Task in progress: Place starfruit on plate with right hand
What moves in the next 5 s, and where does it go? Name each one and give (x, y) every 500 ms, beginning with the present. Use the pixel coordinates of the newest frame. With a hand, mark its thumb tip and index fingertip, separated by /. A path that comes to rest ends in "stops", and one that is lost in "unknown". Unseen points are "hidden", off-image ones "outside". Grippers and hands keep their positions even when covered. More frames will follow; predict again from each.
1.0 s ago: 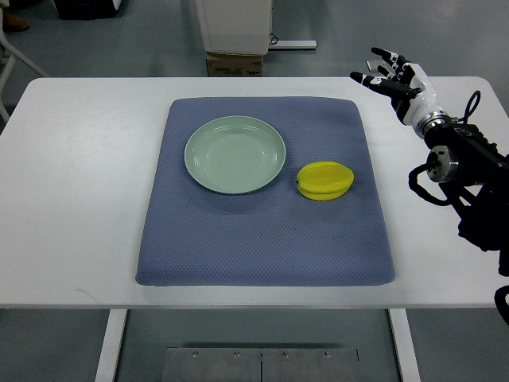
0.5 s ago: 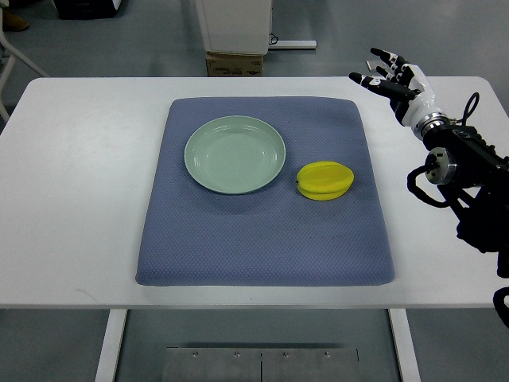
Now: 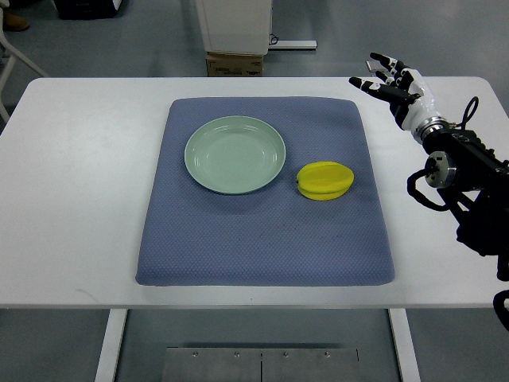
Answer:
yellow starfruit: (324, 181) (324, 181) (324, 181) (324, 181) (324, 181) (324, 181) (324, 181) (324, 181) (323, 179) (323, 164) (300, 141)
five-fingered robot hand: (350, 80)/(371, 55) (345, 81)/(365, 56) (347, 80)/(368, 54) (328, 101)/(344, 68) (316, 133)/(320, 95) (306, 166)/(297, 126) (300, 195)/(280, 153) (312, 205)/(290, 164) (312, 199)/(296, 164) (310, 181)/(297, 150) (287, 159)/(275, 126)

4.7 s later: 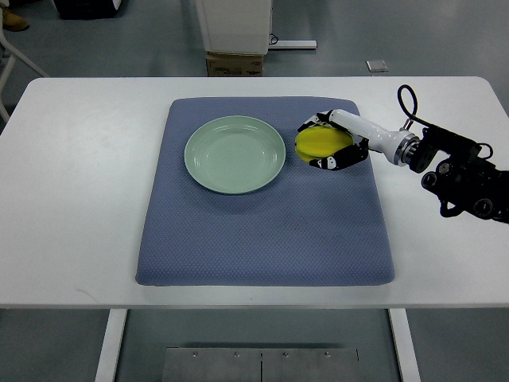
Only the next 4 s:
yellow starfruit: (324, 146) (285, 138) (247, 131) (248, 151) (249, 165) stops
five-fingered robot hand: (310, 163)/(298, 131) (271, 155)/(259, 123) (234, 149)/(222, 116) (236, 169)/(223, 137) (238, 182)/(224, 152) (242, 181)/(226, 144) (237, 151)/(229, 108) (267, 120)/(273, 82) (316, 97)/(336, 71)

